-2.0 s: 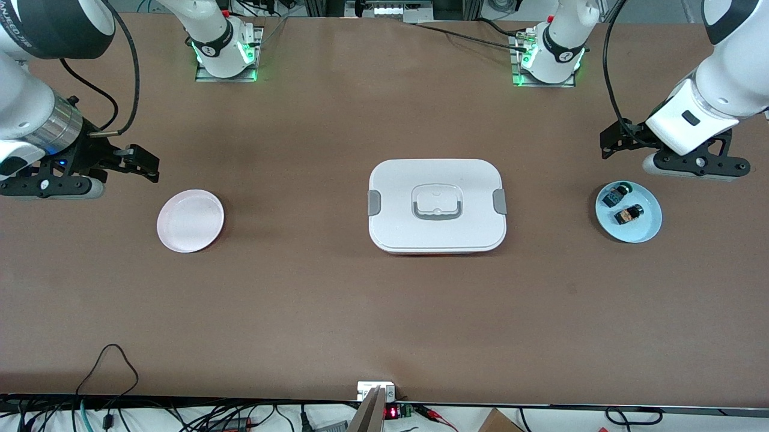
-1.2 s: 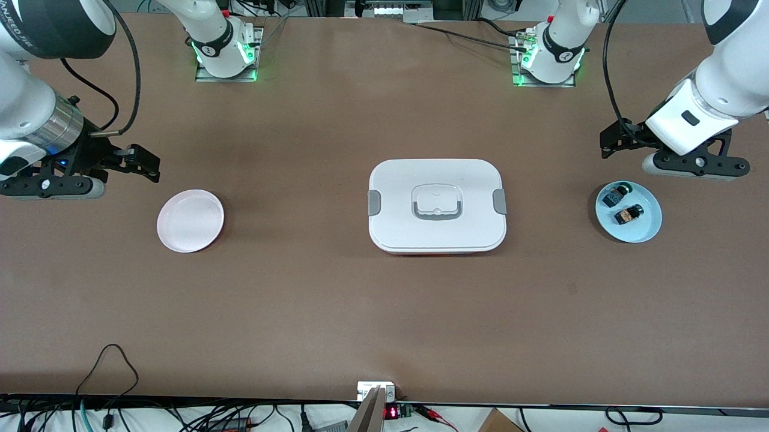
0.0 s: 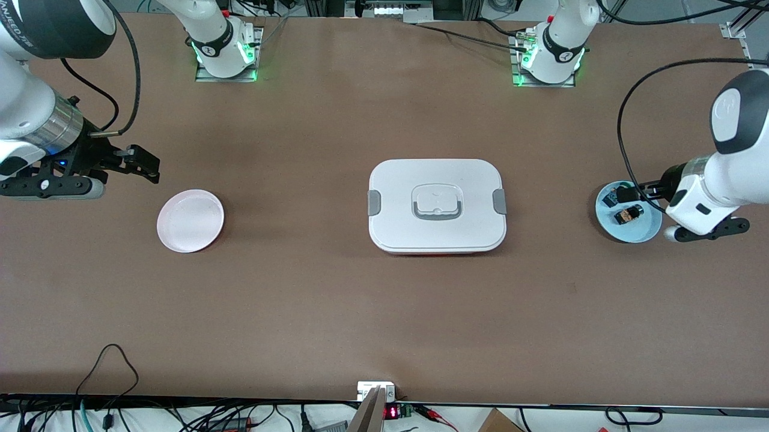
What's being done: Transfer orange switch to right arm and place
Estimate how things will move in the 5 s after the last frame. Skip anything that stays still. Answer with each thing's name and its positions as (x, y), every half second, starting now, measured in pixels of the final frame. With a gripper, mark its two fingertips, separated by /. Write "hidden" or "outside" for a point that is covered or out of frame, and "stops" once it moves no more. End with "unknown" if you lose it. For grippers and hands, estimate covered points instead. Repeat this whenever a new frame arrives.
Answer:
orange and black switch: (628, 215) (628, 215) (628, 215) (628, 215) (628, 215) (628, 215) (625, 214) (603, 208) (580, 201) (521, 187) (461, 167)
robot's left gripper: (619, 196)/(657, 189) (628, 215)/(659, 206) (634, 215)/(666, 204) (621, 219)/(653, 208) (618, 218)/(646, 207) (615, 219)/(640, 209) (619, 216)/(640, 208) (627, 213)/(653, 207) (570, 199)/(591, 203) (507, 177)/(518, 193) (453, 153)/(458, 178)
robot's right gripper: (108, 179)/(155, 179) (107, 180)/(154, 180) (108, 180)/(155, 180) (108, 180)/(155, 180) (108, 180)/(155, 180) (105, 180)/(153, 180) (105, 181)/(152, 181) (105, 181)/(152, 181) (124, 183)/(169, 179) (197, 186)/(228, 179) (271, 182)/(286, 188)

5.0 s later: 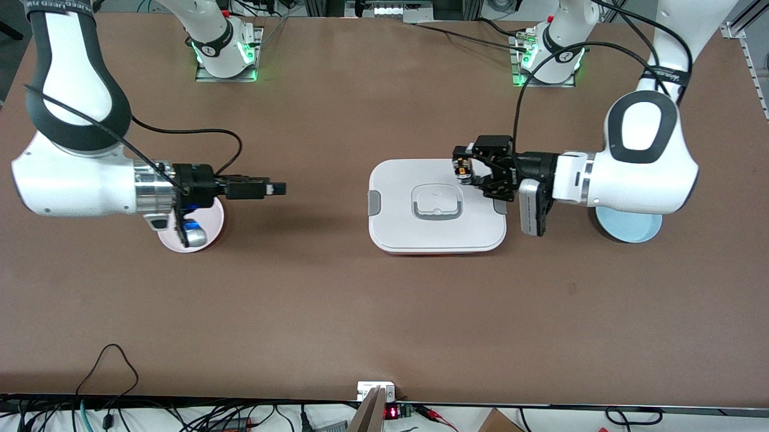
orange and black switch: (463, 167) (409, 174) (383, 176) (378, 175) stops
robot's left gripper: (454, 153)/(460, 177) (400, 163)/(399, 194) (373, 159)/(372, 191) stops
robot's right gripper: (268, 183)/(283, 188) (335, 169)/(348, 179) (354, 173)/(368, 187) (355, 174)/(367, 191) (355, 165)/(364, 183) (361, 156)/(372, 173) (371, 153)/(382, 170) (373, 153)/(382, 170) (380, 151)/(389, 168) (382, 153)/(389, 168) (385, 159)/(388, 167)

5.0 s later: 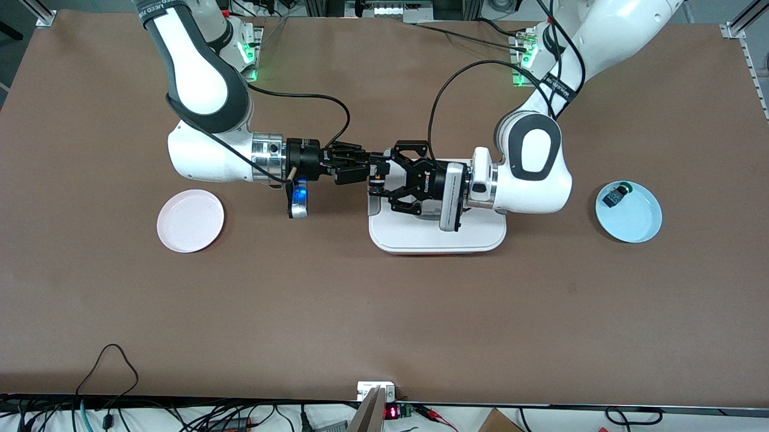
orange and black switch: (376, 175) (376, 175) (373, 176) (341, 186) (304, 193) (252, 203) (211, 208) (204, 213) (196, 218) (190, 222) (190, 222)
robot's left gripper: (370, 158)/(369, 190) (371, 156)/(370, 191) (378, 149)/(375, 193) (426, 135)/(418, 176) (485, 132)/(490, 164) (507, 146)/(528, 170) (530, 151)/(563, 169) (567, 157)/(613, 170) (592, 155)/(643, 164) (625, 167)/(674, 173) (624, 153)/(672, 159)
robot's right gripper: (385, 159)/(388, 167) (384, 159)/(388, 167) (381, 160)/(384, 169) (344, 172)/(351, 178) (306, 177)/(319, 178) (235, 196)/(251, 194) (200, 204)/(216, 200) (182, 206)/(197, 204) (182, 215)/(195, 213) (163, 225)/(195, 219) (128, 208)/(168, 200)

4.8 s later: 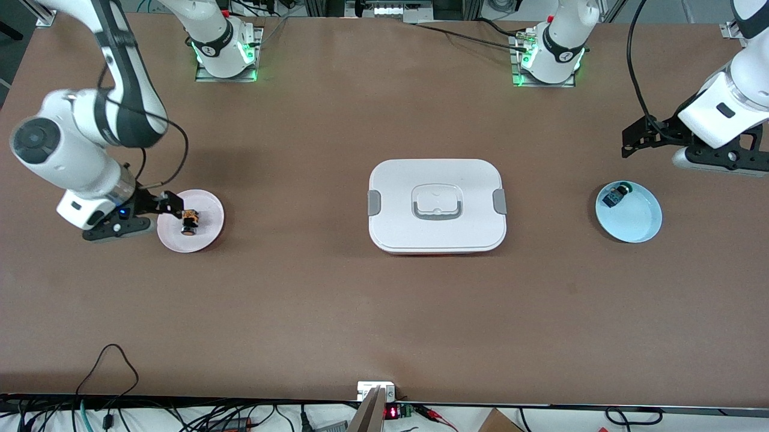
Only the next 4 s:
robot's right gripper: (141, 223)/(178, 216) (100, 184)/(146, 175) (92, 182)/(139, 173) (91, 181)/(138, 172) (95, 181)/(142, 171) (94, 181)/(141, 171) (101, 176)/(146, 166) (101, 166)/(146, 157) (100, 166)/(145, 157)

